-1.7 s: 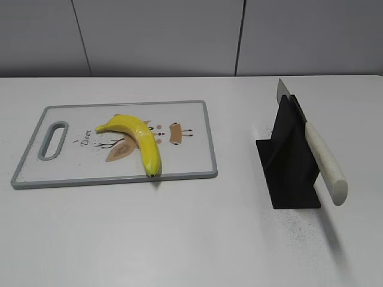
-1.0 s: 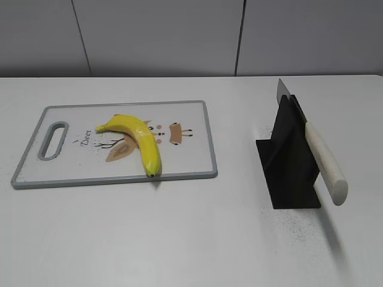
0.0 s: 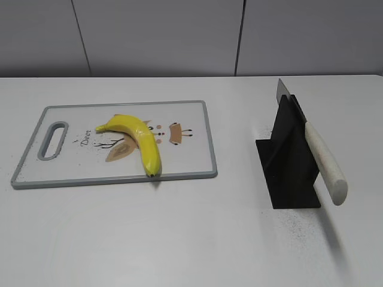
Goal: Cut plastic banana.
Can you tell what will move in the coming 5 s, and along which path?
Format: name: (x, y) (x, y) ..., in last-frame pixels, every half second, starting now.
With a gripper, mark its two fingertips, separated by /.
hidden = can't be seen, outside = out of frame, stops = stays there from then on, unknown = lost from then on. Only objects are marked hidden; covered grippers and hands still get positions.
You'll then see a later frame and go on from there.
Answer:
white-handled knife: (312, 139) (312, 139) (312, 139) (312, 139) (312, 139) (312, 139) (312, 139) (322, 124) (341, 96) (345, 17) (305, 4)
robot's right gripper: outside outside outside (355, 163)/outside (303, 187)/(341, 189) (295, 191)/(331, 194) (306, 196)/(321, 197) (312, 177)/(327, 180) (332, 154)/(348, 156) (358, 69)/(373, 66) (331, 66)/(341, 59)

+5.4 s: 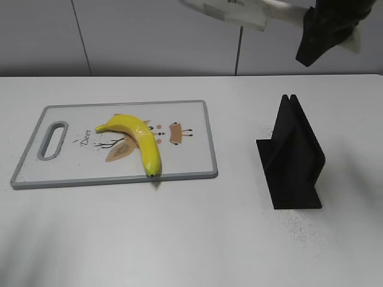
white-handled knife: (267, 14) (186, 48) (145, 67) (153, 71) (160, 74) (160, 77) (159, 80) (159, 82) (161, 82) (163, 81) (167, 44)
robot's left gripper: outside outside/(2, 36) (77, 41)/(77, 73) (92, 74)/(91, 93) (102, 91)/(102, 91) (118, 149)/(118, 150) (113, 140)/(113, 140) (101, 98)/(101, 98) (101, 82)/(105, 103) (100, 63)/(110, 96) (16, 18)/(48, 35)
robot's right gripper: (301, 59)/(308, 52) (250, 77)/(250, 68) (216, 85)/(214, 76) (220, 85)/(218, 76) (220, 96)/(219, 88) (221, 150)/(221, 143) (218, 138)/(218, 131) (217, 100)/(216, 91) (213, 101)/(213, 93) (215, 98)/(215, 91) (219, 70)/(222, 63)

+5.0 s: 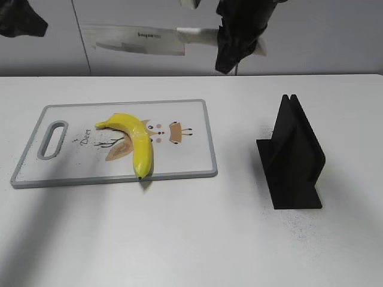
white-handled knife: (168, 41) (219, 4) (257, 4) (275, 24) (306, 63) (336, 91) (339, 104) (336, 114) (323, 130) (316, 144) (316, 147)
robot's left gripper: (11, 18)/(43, 34) outside outside outside outside stops
robot's right gripper: (219, 68)/(223, 60) (230, 31)/(240, 27) (245, 26)/(258, 25) (275, 63)/(289, 62) (311, 115)/(327, 114) (343, 152)/(361, 154) (343, 153)/(360, 155) (336, 162)/(353, 163) (319, 175)/(335, 176) (312, 185)/(329, 186) (291, 160)/(339, 162)

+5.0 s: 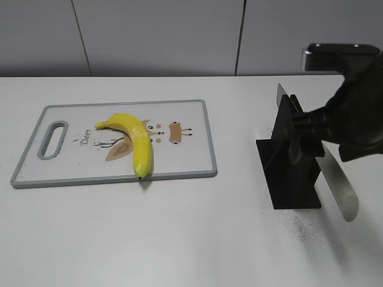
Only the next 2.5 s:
robot's right gripper: (292, 155)/(340, 156) (347, 91)/outside outside outside stops

